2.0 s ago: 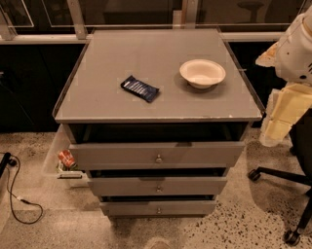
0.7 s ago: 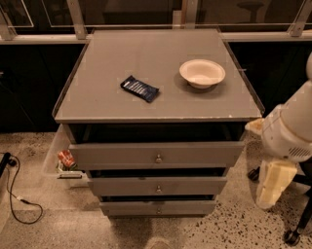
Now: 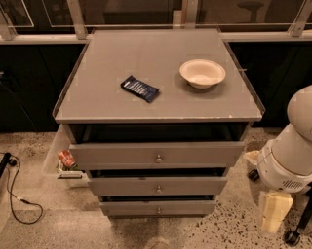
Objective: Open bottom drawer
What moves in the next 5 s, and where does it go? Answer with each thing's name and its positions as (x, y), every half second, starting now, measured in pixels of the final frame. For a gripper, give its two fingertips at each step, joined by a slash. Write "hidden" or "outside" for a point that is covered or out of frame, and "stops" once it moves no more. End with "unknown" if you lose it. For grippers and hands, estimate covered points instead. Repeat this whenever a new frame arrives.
robot gripper with yellow fingers: (243, 156)/(265, 234) (234, 173)/(253, 245) (227, 192)/(241, 247) (221, 199)/(235, 247) (218, 201)/(233, 247) (213, 213)/(222, 247) (205, 224)/(213, 247) (206, 224)/(213, 247) (205, 220)/(209, 247) (202, 212)/(203, 247) (202, 204)/(200, 247)

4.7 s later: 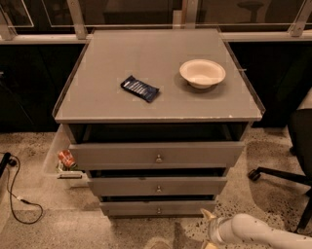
robot gripper with yellow fingers: (201, 209)/(201, 247) (202, 201)/(199, 247) (198, 198)/(196, 245) (191, 198)/(192, 244) (184, 198)/(188, 242) (186, 198)/(189, 237) (188, 197)/(190, 231) (189, 196)/(191, 227) (187, 196)/(188, 221) (185, 198)/(185, 214) (185, 203)/(185, 217)

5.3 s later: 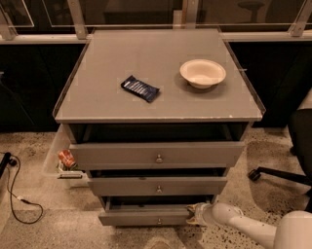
gray wooden drawer with knob: (157, 212) (157, 212) (157, 212) (157, 213) (157, 214) (157, 216) (157, 216) (157, 216) (157, 215) (157, 217) (157, 219)
robot gripper with yellow fingers: (187, 207)/(186, 221) (187, 207)/(186, 221) (186, 206)/(186, 225) (186, 206)/(187, 229) (187, 212)/(187, 227) (187, 215)/(187, 230) (188, 216)/(188, 230) (188, 215)/(188, 230) (188, 213)/(188, 231) (190, 217)/(190, 232) (192, 222)/(191, 236)

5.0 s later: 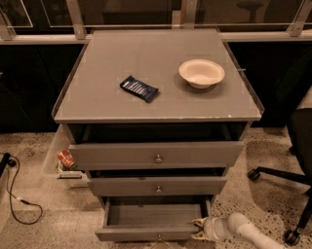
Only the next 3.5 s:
robot gripper with yellow fingers: (192, 222)/(191, 236) (192, 223)/(192, 238) (192, 223)/(192, 238) (192, 225)/(192, 239) (193, 226)/(192, 241) (193, 227)/(193, 242) (193, 228)/(193, 243) (193, 227)/(195, 247)

